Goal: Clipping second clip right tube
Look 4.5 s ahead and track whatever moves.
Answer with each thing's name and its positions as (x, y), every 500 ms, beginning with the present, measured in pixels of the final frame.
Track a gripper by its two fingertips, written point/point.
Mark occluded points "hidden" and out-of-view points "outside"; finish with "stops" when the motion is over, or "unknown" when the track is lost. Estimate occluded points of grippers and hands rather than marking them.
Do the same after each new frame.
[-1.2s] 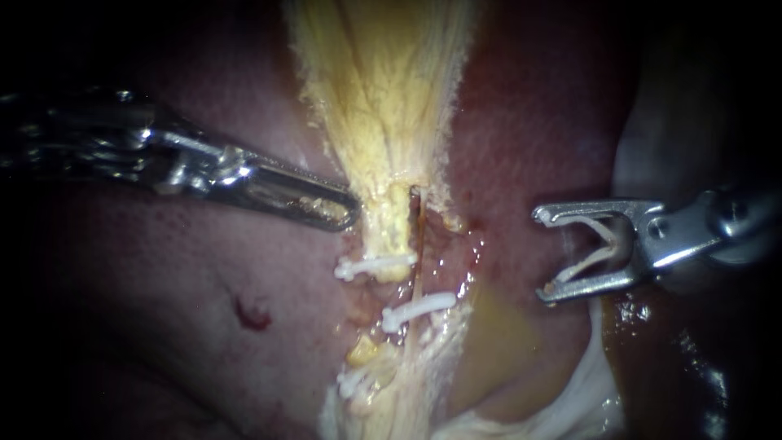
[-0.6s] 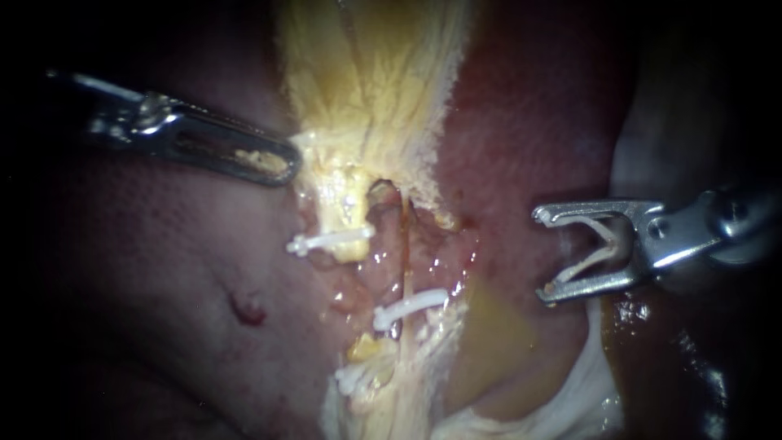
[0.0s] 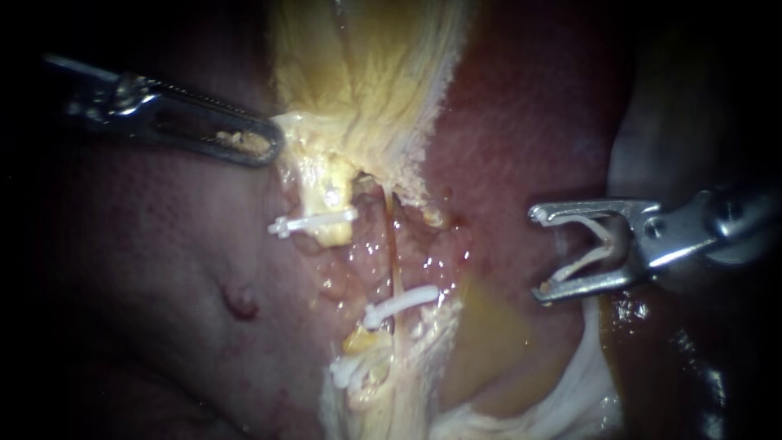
white surgical clip: (584, 249) (529, 259) (467, 271) (448, 275) (435, 290) (422, 306) (409, 321) (407, 323) (404, 320) (400, 316)
closed white clip: (402, 304) (401, 304) (401, 304) (400, 304) (398, 311) (396, 318) (395, 325) stops
right gripper: (530, 214)/(535, 296) (479, 227)/(479, 304) (424, 246)/(420, 313) (406, 247)/(407, 313) (388, 264)/(393, 330) (371, 281)/(378, 347) (353, 298)/(364, 364) (349, 301)/(363, 369) (349, 307)/(359, 354) (350, 313)/(355, 333)

